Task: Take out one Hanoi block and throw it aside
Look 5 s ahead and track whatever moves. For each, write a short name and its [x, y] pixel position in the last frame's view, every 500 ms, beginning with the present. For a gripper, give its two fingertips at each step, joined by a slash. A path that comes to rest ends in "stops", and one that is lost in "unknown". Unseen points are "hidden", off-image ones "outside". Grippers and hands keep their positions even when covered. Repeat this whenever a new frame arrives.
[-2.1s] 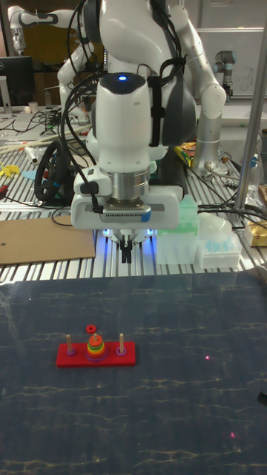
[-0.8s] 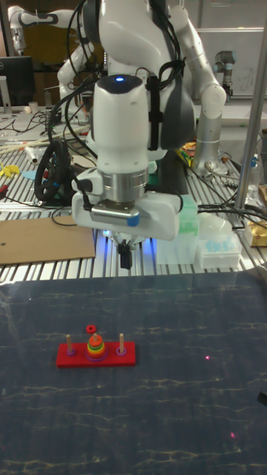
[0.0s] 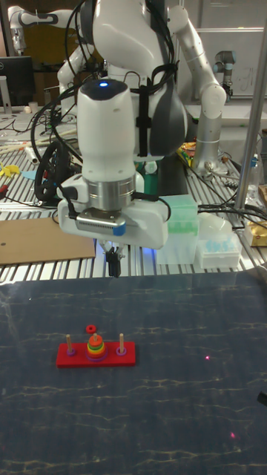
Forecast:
robot gripper: [107, 276]/[112, 278] [107, 276]/[112, 278] [107, 276]/[112, 278] [107, 276]/[112, 278] [108, 276]/[112, 278] [105, 283]/[109, 286] [97, 294]/[101, 296] [92, 303]/[97, 305] [91, 309]/[95, 312] [91, 313]/[95, 316] [90, 318]/[94, 321]

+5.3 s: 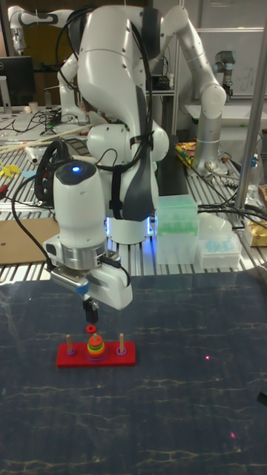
robot gripper: [90, 321]/[94, 323] [90, 324]/[94, 326] [90, 326]/[94, 329] [90, 327]/[94, 330] [91, 328]/[95, 331] [91, 329]/[97, 334] [91, 331]/[98, 336] [85, 327]/[105, 341] [82, 325]/[109, 343] [80, 325]/[110, 345] [81, 328]/[111, 348]

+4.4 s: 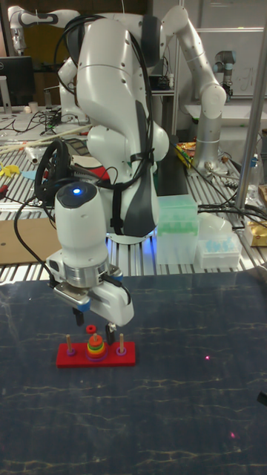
orange Hanoi disk: [96, 341] [96, 341] [96, 341] [96, 341] [96, 341] [96, 341] [96, 342] [96, 342] [95, 339] [94, 336] [97, 331]
robot gripper: [80, 324]/[110, 344] [81, 327]/[111, 347] [82, 331]/[112, 350] [83, 333]/[112, 353] [84, 334]/[111, 352] [84, 335]/[110, 351] [88, 337]/[106, 349] [91, 339]/[101, 346] [91, 335]/[101, 343] [90, 332]/[101, 341] [92, 327]/[103, 336]

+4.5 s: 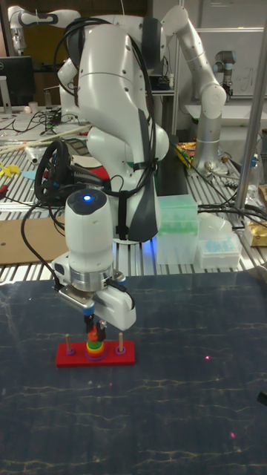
orange Hanoi disk: [94, 336] [97, 331] [99, 326] [101, 321] [105, 325] [110, 329] [113, 335] [111, 353] [110, 370] [112, 377] [113, 381]
robot gripper: [90, 332]/[101, 341] [92, 327]/[103, 336] [95, 323]/[106, 331] [97, 318]/[108, 327] [101, 321]/[112, 330] [107, 325]/[118, 334] [109, 331]/[120, 341] [107, 349]/[118, 359] [105, 364]/[117, 375] [102, 363]/[120, 379] [99, 361]/[123, 380]

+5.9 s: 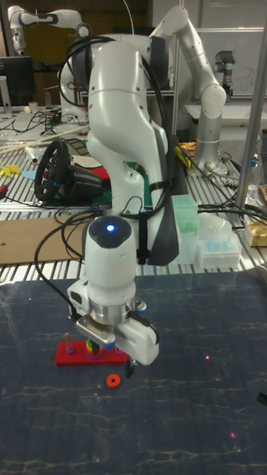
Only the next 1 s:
robot gripper: [96, 353]/[129, 377] [92, 331]/[127, 353] [86, 304]/[124, 322]

